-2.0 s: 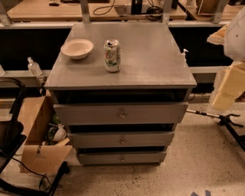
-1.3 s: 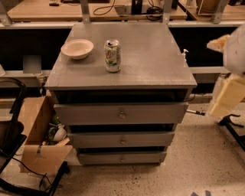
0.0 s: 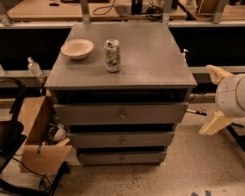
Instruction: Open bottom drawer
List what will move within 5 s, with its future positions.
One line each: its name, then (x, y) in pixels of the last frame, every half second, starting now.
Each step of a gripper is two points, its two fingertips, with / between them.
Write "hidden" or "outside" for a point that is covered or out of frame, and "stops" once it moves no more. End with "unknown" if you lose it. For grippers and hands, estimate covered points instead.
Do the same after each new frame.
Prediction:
white gripper with yellow fingers: (206, 66)/(200, 133) (202, 79)/(195, 143) (189, 111)/(181, 168) (182, 122)/(174, 172) (178, 129)/(170, 174) (174, 135)/(166, 179) (167, 144)/(160, 187) (155, 149)/(151, 188) (151, 148)/(147, 183) (147, 148)/(144, 179) (145, 152)/(142, 178)

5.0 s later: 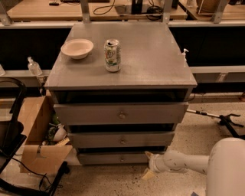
white gripper with yellow fingers: (145, 152)/(142, 178) (144, 158)/(142, 175) (145, 151)/(143, 179) (146, 148)/(143, 177) (143, 148)/(139, 173) (140, 149)/(137, 168) (139, 152)/(137, 161) (139, 153)/(137, 161) stops

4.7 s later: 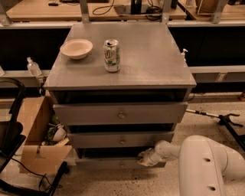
white gripper with yellow fingers: (138, 155)/(137, 162) (138, 155)/(137, 162) (138, 155)/(137, 162) (138, 155)/(137, 163) (138, 155)/(136, 165) (140, 151)/(137, 171) (141, 148)/(137, 178) (141, 151)/(137, 175) (144, 156)/(139, 174) (143, 163)/(141, 171) (143, 165)/(142, 172)

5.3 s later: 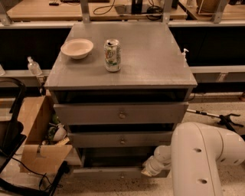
grey drawer with round knob: (122, 165) (122, 166) (122, 168) (122, 168) (122, 168) (122, 168) (122, 168) (122, 168) (122, 168) (122, 171) (122, 173)
white gripper with yellow fingers: (143, 165)/(142, 172) (143, 170)/(142, 176) (145, 178)/(144, 185) (144, 176)/(143, 182) (144, 175)/(142, 180) (147, 166)/(145, 180) (149, 157)/(146, 191) (148, 163)/(144, 193) (148, 173)/(145, 191) (148, 180)/(146, 188) (149, 184)/(147, 191)

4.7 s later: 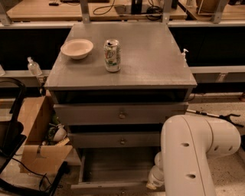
white gripper with yellow fingers: (148, 182)/(147, 186) (149, 185)/(147, 193) (149, 186)/(148, 194) (150, 186)/(148, 194) (150, 181)/(149, 187) (150, 177)/(149, 181) (148, 179)/(149, 184) (148, 180)/(149, 184) stops

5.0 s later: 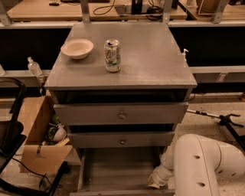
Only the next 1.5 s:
white gripper with yellow fingers: (148, 181)/(149, 186) (148, 181)/(149, 186) (149, 175)/(149, 187) (150, 168)/(149, 188)

